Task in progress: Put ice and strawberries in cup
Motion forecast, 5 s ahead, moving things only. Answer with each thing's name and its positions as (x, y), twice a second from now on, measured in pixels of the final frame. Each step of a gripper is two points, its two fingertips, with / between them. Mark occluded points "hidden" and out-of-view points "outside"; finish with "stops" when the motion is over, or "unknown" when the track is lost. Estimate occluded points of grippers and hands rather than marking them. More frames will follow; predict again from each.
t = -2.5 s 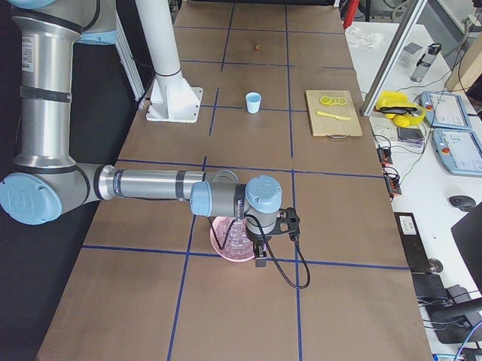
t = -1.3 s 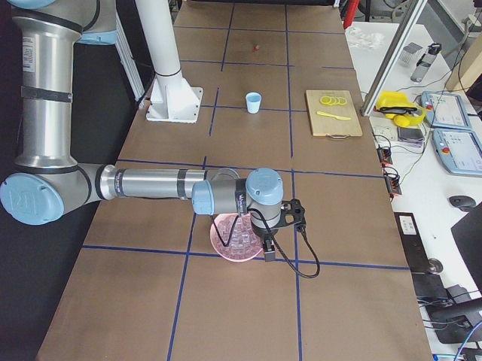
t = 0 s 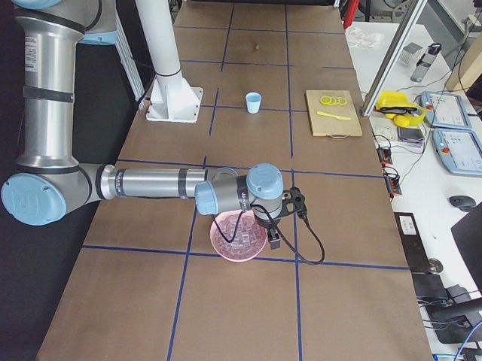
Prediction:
clear ice cube: (246, 245) (246, 245) (246, 245) (246, 245) (246, 245) (246, 245) (250, 241) (267, 210) (282, 176) (274, 142) (265, 109)
robot's right gripper: (265, 218)/(272, 243) (255, 216)/(262, 239) (249, 222)/(253, 245) (248, 223)/(253, 244) (243, 227)/(250, 247) (243, 234)/(247, 247) (246, 235)/(248, 240) (264, 213)/(266, 218) (282, 169)/(283, 174) (279, 130)/(279, 134) (263, 98)/(263, 102)

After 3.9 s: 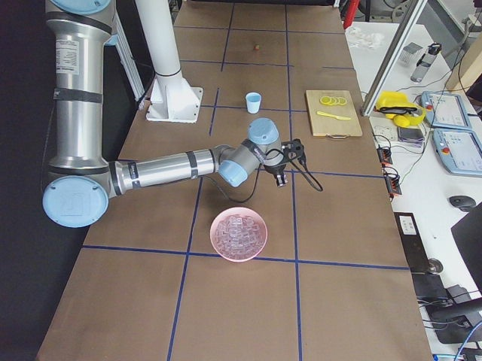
clear ice cube: (283, 183) (275, 149) (267, 115) (260, 97) (254, 96) hidden hidden hidden hidden hidden hidden
robot's right gripper: (281, 178)/(282, 183) (281, 137)/(282, 141) (266, 103)/(266, 106) (255, 92)/(255, 95) (253, 92)/(253, 97) (253, 86)/(253, 97) (263, 91)/(263, 103) (262, 120)/(267, 134) (253, 163)/(263, 179) (237, 200)/(252, 216) (233, 212)/(252, 226)

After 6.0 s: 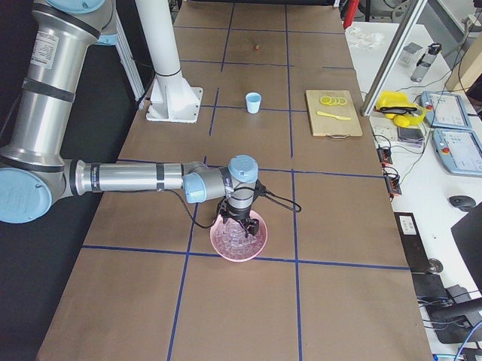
clear ice cube: (235, 234) (235, 234) (235, 234) (235, 234) (235, 234) (238, 230) (248, 216) (258, 201) (266, 164) (269, 132) (262, 110)
robot's right gripper: (226, 226)/(246, 238) (227, 231)/(247, 243) (227, 229)/(246, 240) (226, 228)/(244, 239) (230, 232)/(239, 238) (232, 231)/(238, 235) (238, 221)/(244, 224) (254, 198)/(258, 203) (270, 160)/(271, 166) (268, 120)/(267, 125) (261, 91)/(260, 95)

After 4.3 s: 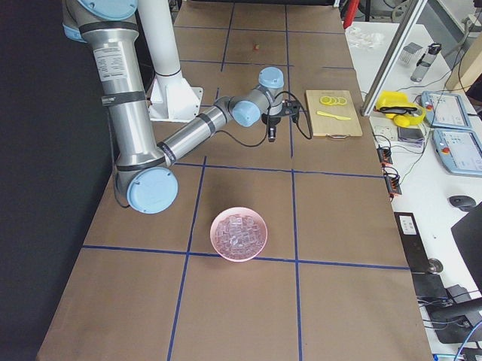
clear ice cube: (272, 140) (264, 118) (257, 95) (254, 93) (252, 96) hidden hidden hidden hidden hidden hidden
robot's right gripper: (271, 134)/(271, 139) (262, 99)/(262, 102) (258, 88)/(257, 92) (255, 90)/(254, 94) (256, 86)/(253, 96) (262, 92)/(261, 104) (261, 120)/(263, 134) (251, 163)/(256, 180) (237, 202)/(244, 222) (235, 221)/(244, 242) (232, 226)/(246, 245)

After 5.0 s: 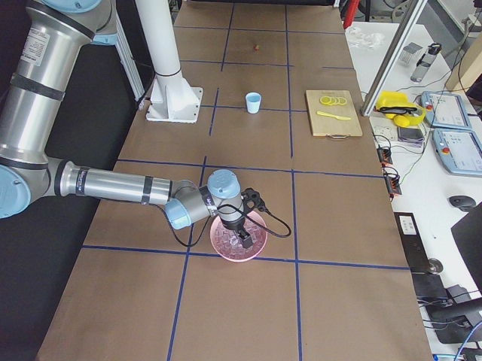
clear ice cube: (234, 241) (234, 241) (234, 241) (234, 241) (234, 241) (245, 227) (264, 199) (275, 170) (268, 134) (261, 99) (257, 94)
robot's right gripper: (232, 227)/(246, 245) (224, 235)/(241, 252) (224, 235)/(240, 251) (225, 235)/(240, 249) (230, 241)/(235, 245) (234, 232)/(238, 236) (264, 198)/(266, 203) (277, 154)/(278, 158) (271, 110)/(271, 114) (261, 91)/(261, 94) (257, 93)/(257, 96)

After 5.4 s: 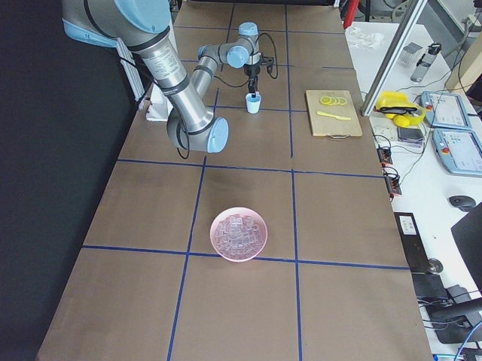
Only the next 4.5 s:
robot's left gripper: outside outside outside outside/(275, 1) outside/(276, 3) (283, 3)/(279, 8) (280, 6)/(278, 13) (267, 21)/(265, 28) (258, 35)/(256, 43) (255, 40)/(253, 47)
robot's right gripper: (255, 91)/(254, 97) (254, 86)/(252, 97) (254, 82)/(252, 94) (274, 88)/(274, 100) (300, 118)/(305, 133) (299, 169)/(310, 189) (263, 224)/(273, 250) (255, 232)/(263, 259) stops

